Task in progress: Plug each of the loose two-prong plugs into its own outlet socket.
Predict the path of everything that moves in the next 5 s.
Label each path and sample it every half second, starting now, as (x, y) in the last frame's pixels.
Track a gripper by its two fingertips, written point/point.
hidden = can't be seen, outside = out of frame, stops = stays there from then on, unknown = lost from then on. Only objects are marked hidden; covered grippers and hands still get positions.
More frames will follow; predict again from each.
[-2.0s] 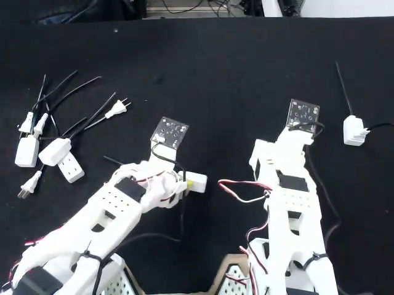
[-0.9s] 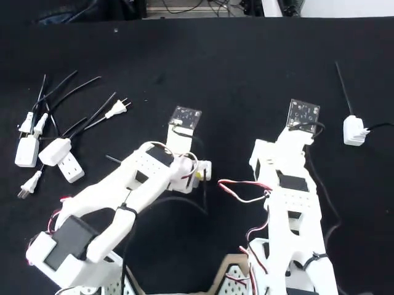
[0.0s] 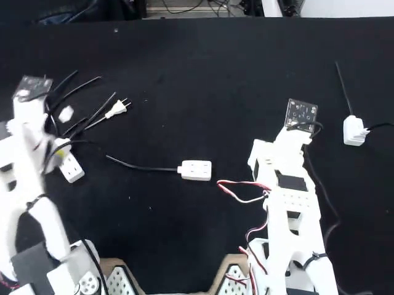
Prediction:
white two-prong plug with black cord: hidden hidden (30, 184) (28, 183) hidden hidden hidden hidden hidden (174, 212) hidden
left gripper: (62, 154)/(41, 155) (52, 169)/(33, 167) (43, 184)/(25, 178) (37, 180)/(30, 177) (50, 170)/(43, 168) (121, 169)/(114, 165) (177, 188)/(170, 183) (171, 210)/(162, 204) (128, 185)/(114, 184) (86, 160)/(67, 165) (74, 161)/(57, 168)
right gripper: (291, 154)/(273, 151) (291, 154)/(273, 151) (291, 154)/(273, 151) (291, 154)/(273, 151) (291, 154)/(273, 151) (291, 154)/(273, 151) (291, 154)/(273, 151) (281, 157)/(265, 157) (235, 176)/(223, 184) (188, 194)/(181, 212) (183, 200)/(178, 213)

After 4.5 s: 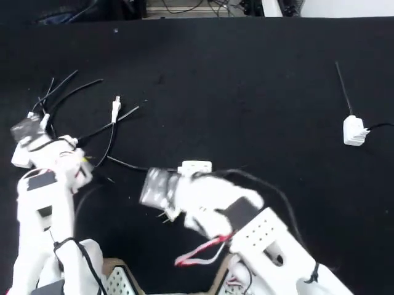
white two-prong plug with black cord: (174, 212) hidden hidden hidden (237, 167) (252, 163) (253, 163) (249, 165) (246, 168) (245, 170) (246, 174)
left gripper: (86, 160)/(67, 165) (74, 161)/(57, 168) (63, 162)/(48, 171) stops
right gripper: (188, 194)/(181, 212) (183, 200)/(178, 213) (177, 206)/(175, 214) (209, 185)/(205, 193) (242, 165)/(236, 171) (257, 161)/(251, 167) (257, 161)/(251, 167) (254, 162)/(247, 168) (251, 165)/(245, 171) (248, 167)/(243, 174) (250, 171)/(244, 178)

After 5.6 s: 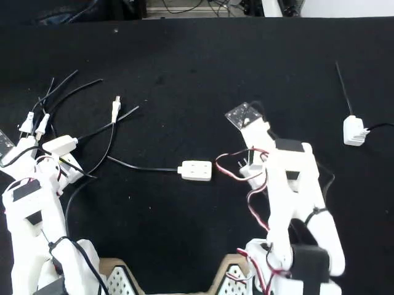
white two-prong plug with black cord: (250, 168) hidden hidden hidden (255, 158) (259, 157) (264, 146) (264, 140) (262, 137) (263, 137) (265, 137)
right gripper: (254, 166)/(248, 172) (243, 176)/(237, 183) (246, 173)/(240, 179) (255, 167)/(249, 173) (256, 162)/(250, 168) (260, 157)/(254, 163) (269, 144)/(263, 151) (269, 139)/(263, 145) (266, 135)/(260, 141) (267, 135)/(261, 141) (269, 135)/(263, 141)

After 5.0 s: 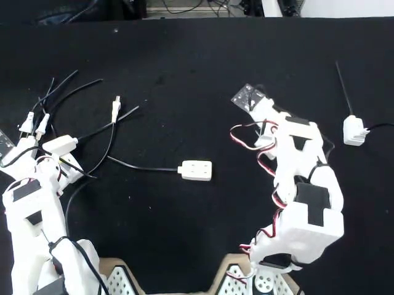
white two-prong plug with black cord: (265, 137) (251, 155) (238, 171) (237, 172) (232, 174) (231, 174) (235, 176) (243, 175) hidden hidden hidden
left gripper: (63, 162)/(48, 171) (63, 162)/(48, 171) (65, 160)/(49, 170) (65, 160)/(49, 170) (65, 160)/(49, 170) (65, 160)/(49, 170) (65, 160)/(49, 170) (65, 160)/(49, 170) (74, 160)/(56, 168) (89, 157)/(69, 165) (109, 148)/(84, 159)
right gripper: (269, 135)/(263, 141) (255, 152)/(249, 159) (242, 168)/(236, 175) (241, 169)/(235, 176) (235, 171)/(230, 178) (234, 171)/(229, 178) (239, 173)/(233, 179) (246, 172)/(241, 178) (226, 171)/(220, 178) (189, 175)/(183, 181) (169, 187)/(164, 194)

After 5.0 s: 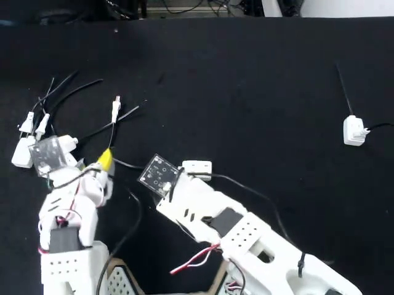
white two-prong plug with black cord: hidden hidden hidden (153, 187) (156, 189) hidden hidden (198, 161) (208, 160) (211, 161) (209, 165)
left gripper: (109, 148)/(84, 159) (129, 152)/(102, 157) (148, 156)/(121, 156) (147, 153)/(120, 153) (147, 153)/(120, 153) (134, 151)/(107, 154) (120, 149)/(94, 155) stops
right gripper: (169, 187)/(164, 194) (163, 187)/(158, 195) (157, 187)/(153, 195) (156, 183)/(152, 192) (155, 181)/(151, 191) (180, 167)/(175, 174) (205, 153)/(198, 156) (203, 158)/(195, 160) (212, 157)/(204, 159) (216, 158)/(208, 160) (213, 162)/(205, 164)

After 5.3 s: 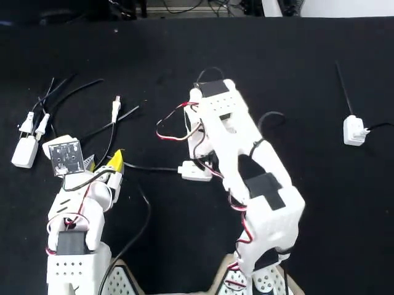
white outlet socket with black cord: (196, 171) (196, 171) (196, 171) (198, 170) (198, 168) (198, 167) (198, 166) (199, 166) (236, 155) (283, 141) (320, 130)
right gripper: (212, 164)/(204, 166) (211, 164)/(203, 166) (211, 163)/(203, 165) (214, 163)/(205, 164) (214, 160)/(201, 162) (211, 154)/(196, 162) (204, 152)/(195, 167) (204, 156)/(199, 173) (243, 148)/(235, 158) (292, 137)/(279, 139) (331, 128)/(315, 124)

